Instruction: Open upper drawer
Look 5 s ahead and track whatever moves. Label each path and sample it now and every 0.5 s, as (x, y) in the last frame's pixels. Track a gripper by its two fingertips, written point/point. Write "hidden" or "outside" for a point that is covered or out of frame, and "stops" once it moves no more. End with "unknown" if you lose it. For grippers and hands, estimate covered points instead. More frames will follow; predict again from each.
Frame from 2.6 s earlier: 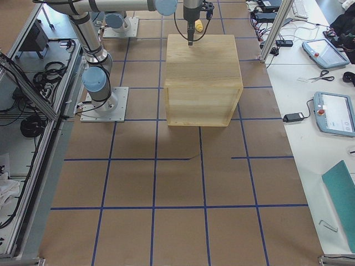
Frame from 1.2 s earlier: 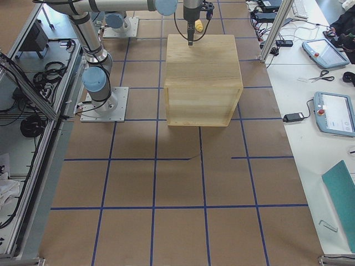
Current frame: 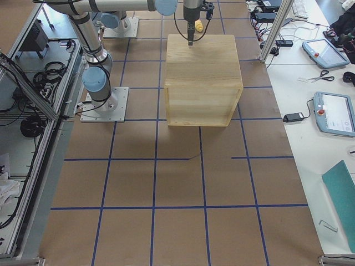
right gripper: outside outside (201, 32)/(204, 32) (200, 36)/(203, 36) (199, 41)/(202, 41) (198, 45)/(202, 45) stops

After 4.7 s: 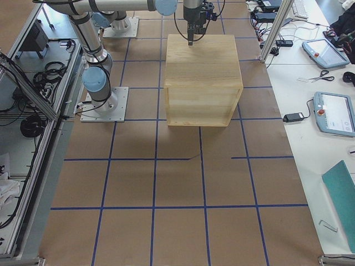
wooden upper drawer: hidden hidden hidden (201, 61) (201, 57) (201, 53) (201, 50) (201, 48) stops
right gripper: (198, 46)/(201, 46) (200, 44)/(203, 44) (201, 42)/(205, 42) (203, 39)/(206, 39) (206, 35)/(209, 35) (207, 32)/(210, 32) (208, 29)/(212, 29) (209, 26)/(212, 26) (209, 23)/(213, 23) (210, 17)/(213, 17) outside

